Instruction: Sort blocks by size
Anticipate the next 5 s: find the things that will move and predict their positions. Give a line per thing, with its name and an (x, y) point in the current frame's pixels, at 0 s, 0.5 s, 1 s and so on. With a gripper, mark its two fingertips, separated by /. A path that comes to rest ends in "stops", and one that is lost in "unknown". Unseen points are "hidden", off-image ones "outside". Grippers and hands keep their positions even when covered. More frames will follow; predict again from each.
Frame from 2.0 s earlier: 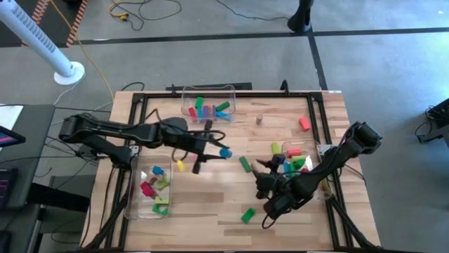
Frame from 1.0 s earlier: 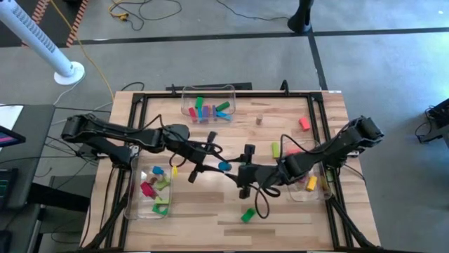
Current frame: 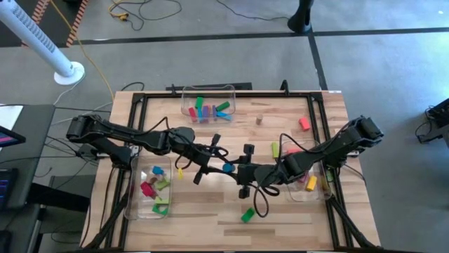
blue block: (229, 167) (232, 169) (245, 167) (276, 161) hidden hidden hidden hidden hidden hidden (302, 171)
robot's left gripper: (231, 167)/(228, 174) (231, 165)/(227, 174) (223, 165)/(218, 173) (211, 169)/(208, 177) (208, 177)/(204, 185) (207, 180)/(203, 187) (207, 179)/(203, 187) (207, 179)/(203, 187) (207, 180)/(203, 188) (208, 180)/(205, 188) (210, 180)/(206, 187)
robot's right gripper: (225, 172)/(226, 162) (228, 171)/(229, 162) (243, 172)/(244, 164) (274, 166)/(277, 158) (297, 170)/(301, 163) (304, 172)/(309, 165) (304, 173)/(310, 164) (301, 171)/(308, 162) (280, 169)/(285, 159) (250, 162)/(254, 152) (244, 159)/(248, 149)

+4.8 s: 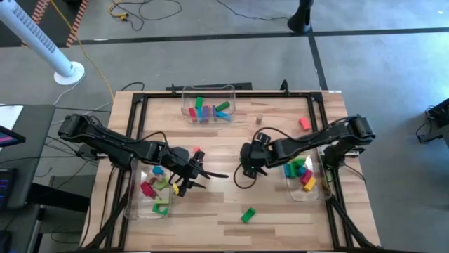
robot's right gripper: (245, 159)/(249, 149) (242, 161)/(246, 151) (242, 160)/(246, 151) (241, 162)/(245, 153) (241, 164)/(245, 155) (233, 165)/(236, 155) (242, 160)/(246, 151) (248, 165)/(251, 156) stops

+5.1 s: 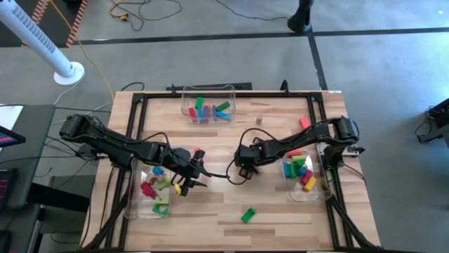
robot's right gripper: (245, 164)/(249, 155) (243, 167)/(246, 158) (242, 169)/(246, 159) (240, 169)/(244, 159) (238, 171)/(243, 161) (238, 171)/(243, 161) (240, 172)/(243, 161) (242, 170)/(243, 159) (239, 172)/(242, 161) (242, 172)/(246, 162) (243, 173)/(244, 167)

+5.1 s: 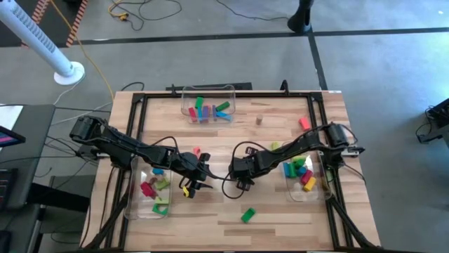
robot's left gripper: (216, 180)/(213, 188) (218, 181)/(214, 188) (219, 187)/(215, 194) (219, 187)/(215, 192) (218, 189)/(214, 195) (217, 193)/(213, 198) (218, 194)/(215, 199) (218, 194)/(216, 197) (217, 195)/(216, 197) (217, 183)/(216, 184) (212, 137)/(211, 140)
robot's right gripper: (242, 173)/(243, 167) (234, 180)/(234, 174) (227, 187)/(226, 180) (222, 196)/(221, 189) (222, 197)/(221, 190) (221, 198)/(219, 191) (217, 198)/(215, 191) (216, 198)/(214, 191) (218, 198)/(216, 190) (227, 189)/(226, 176) (236, 187)/(238, 176)

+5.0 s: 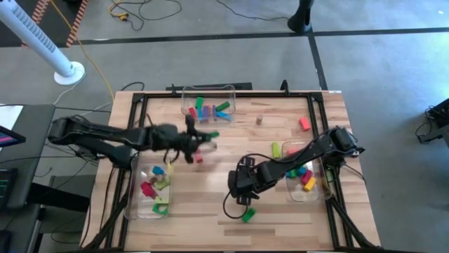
dark green cylinder block: (212, 136) (206, 100) (208, 96) (206, 103) stops
robot's left gripper: (212, 137)/(211, 140) (205, 100)/(205, 103) (209, 94)/(210, 96) (208, 95)/(210, 98) (210, 96)/(212, 100) (217, 104)/(218, 109) (220, 138)/(219, 144) (221, 167)/(218, 173) stops
robot's right gripper: (236, 187)/(238, 176) (238, 192)/(240, 180) (237, 190)/(239, 178) (237, 189)/(239, 178) (237, 189)/(239, 177) (238, 189)/(240, 177) (246, 182)/(248, 170) (260, 171)/(265, 160) (259, 171)/(264, 161) (255, 171)/(261, 161) (252, 174)/(256, 164)

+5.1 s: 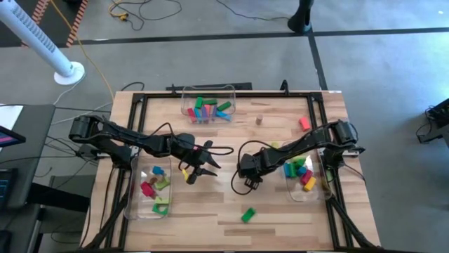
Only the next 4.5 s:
robot's left gripper: (220, 170)/(217, 176) (220, 170)/(217, 176) (221, 167)/(218, 173) (219, 179)/(215, 184) (218, 187)/(214, 191) (219, 187)/(215, 193) stops
robot's right gripper: (253, 174)/(257, 165) (254, 175)/(257, 169) (244, 181)/(246, 174) (230, 190)/(230, 182) (225, 195)/(225, 186) (224, 195)/(223, 187) (222, 195)/(221, 187) stops

